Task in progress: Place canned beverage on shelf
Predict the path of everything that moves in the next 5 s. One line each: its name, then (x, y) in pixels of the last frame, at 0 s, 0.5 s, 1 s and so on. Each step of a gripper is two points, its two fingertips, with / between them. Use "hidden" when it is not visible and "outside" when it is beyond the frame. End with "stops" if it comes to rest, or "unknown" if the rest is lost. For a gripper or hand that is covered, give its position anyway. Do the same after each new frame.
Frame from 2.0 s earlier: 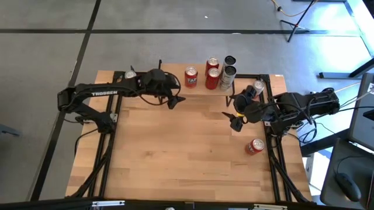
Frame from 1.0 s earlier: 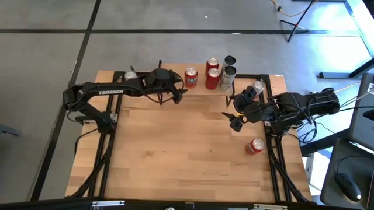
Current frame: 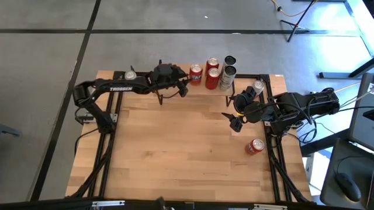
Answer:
red soda can with white lettering: (255, 147) (255, 147) (255, 147) (255, 147) (255, 147) (255, 147) (255, 147) (243, 142) (215, 127) (193, 117) (186, 113)
robot's left gripper: (189, 75)/(191, 79) (187, 75)/(189, 80) (180, 100)/(181, 105) (178, 109)/(180, 114) (178, 109)/(180, 115) (178, 109)/(180, 115) (178, 109)/(180, 115) (178, 109)/(180, 114) (180, 107)/(181, 112) stops
robot's right gripper: (222, 113)/(229, 99) (222, 114)/(229, 100) (233, 124)/(240, 111) (251, 141)/(258, 129) (258, 152)/(266, 140) (254, 151)/(264, 142) (250, 149)/(261, 141) (248, 148)/(255, 140) (224, 134)/(228, 123) (191, 118)/(195, 107) (184, 113)/(189, 102)

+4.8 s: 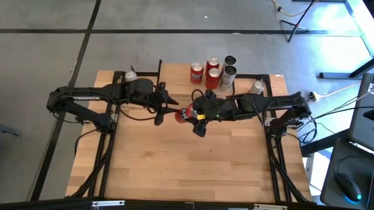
red soda can with white lettering: (186, 115) (186, 111) (191, 95) (194, 85) (194, 82) stops
robot's left gripper: (180, 107)/(179, 113) (180, 106)/(180, 112) (164, 97)/(164, 104) (152, 95)/(153, 101) (153, 95)/(154, 100) (153, 95)/(154, 100) (153, 97)/(154, 102) (153, 99)/(154, 103) (153, 98)/(154, 103) (153, 98)/(154, 103) (152, 91)/(154, 99)
robot's right gripper: (186, 115)/(190, 104) (182, 110)/(187, 98) (186, 98)/(192, 87) (191, 88)/(193, 77) (190, 90)/(189, 80) (191, 89)/(190, 78) (191, 89)/(190, 76) (190, 87)/(191, 74) (192, 84)/(193, 71) (193, 83)/(195, 70) (193, 98)/(195, 85)

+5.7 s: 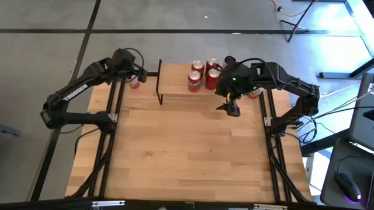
silver and pink can: (132, 80) (132, 80) (132, 80) (134, 83) (136, 85) (143, 80) (152, 76) (161, 78) (169, 80) (171, 75) (175, 72)
robot's left gripper: (135, 69)/(146, 72) (128, 69)/(139, 71) (125, 69)/(137, 73) (127, 75)/(138, 78) (131, 79)/(140, 81) (130, 74)/(139, 77) (145, 69)/(153, 73) (160, 73)/(166, 79) (165, 70)/(171, 77) (162, 65)/(170, 70) (170, 65)/(179, 70)
robot's right gripper: (216, 109)/(215, 95) (221, 103)/(219, 90) (221, 101)/(220, 88) (221, 101)/(220, 88) (220, 100)/(219, 87) (219, 99)/(217, 85) (211, 94)/(211, 80) (186, 83)/(186, 79) (182, 84)/(182, 83) (192, 79)/(192, 79) (213, 77)/(213, 77)

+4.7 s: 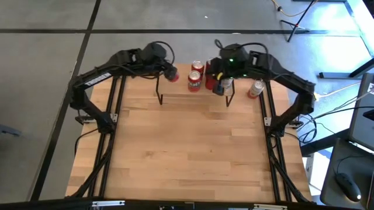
silver and pink can: (171, 72) (178, 72) stops
robot's left gripper: (163, 62)/(172, 67) (172, 63)/(181, 66) (174, 64)/(183, 68) (174, 64)/(184, 69) (175, 66)/(187, 71) (174, 64)/(183, 71) (168, 57)/(177, 67) (159, 53)/(169, 64) (162, 55)/(170, 66) stops
robot's right gripper: (204, 75)/(204, 75) (213, 78)/(213, 78) (214, 78)/(214, 78) (214, 79)/(214, 79) (214, 82)/(214, 82) (214, 81)/(214, 81) (213, 76)/(213, 76) (245, 69)/(245, 69) (254, 75)/(258, 74) (250, 81)/(265, 78) (251, 85)/(265, 81)

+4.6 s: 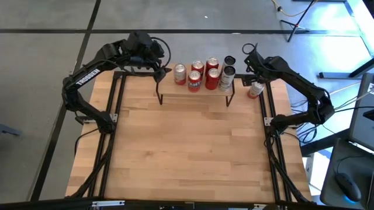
silver and red can: (256, 89) (256, 89) (256, 90) (255, 92) (253, 93) (252, 94) (254, 96) (252, 103) (226, 119) (200, 124) hidden
robot's left gripper: (164, 57)/(171, 69) (164, 56)/(171, 69) (165, 55)/(172, 68) (165, 55)/(172, 68) (165, 55)/(172, 68) (165, 55)/(172, 68) (165, 55)/(172, 68) (166, 57)/(173, 68) (170, 76)/(173, 90) (159, 102)/(159, 116) (146, 117)/(146, 130)
robot's right gripper: (250, 82)/(265, 79) (252, 84)/(266, 81) (253, 85)/(266, 81) (251, 91)/(264, 87) (247, 96)/(260, 92) (244, 91)/(257, 87) (249, 93)/(259, 89) (249, 100)/(258, 95) (226, 120)/(231, 111) (198, 124)/(202, 114) (186, 129)/(189, 119)

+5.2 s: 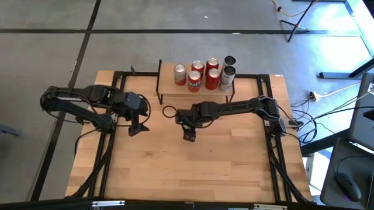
silver and red can: hidden hidden hidden (188, 129) (188, 129) (188, 129) (188, 128) (189, 126) (189, 121) (180, 97) (175, 83)
robot's left gripper: (147, 117)/(149, 130) (151, 120)/(152, 134) (156, 120)/(157, 133) (176, 121)/(182, 134) (184, 120)/(195, 128) (184, 119)/(195, 126) (184, 121)/(195, 128) (185, 123)/(194, 128) (189, 117)/(196, 124) (173, 85)/(181, 92) (173, 78)/(179, 86)
robot's right gripper: (187, 131)/(190, 121) (186, 131)/(190, 120) (187, 132)/(191, 118) (214, 133)/(213, 116) (232, 131)/(233, 116) (236, 131)/(237, 116) (235, 131)/(237, 116) (235, 131)/(237, 116) (235, 130)/(237, 115) (232, 123)/(236, 108) (229, 115)/(235, 102)

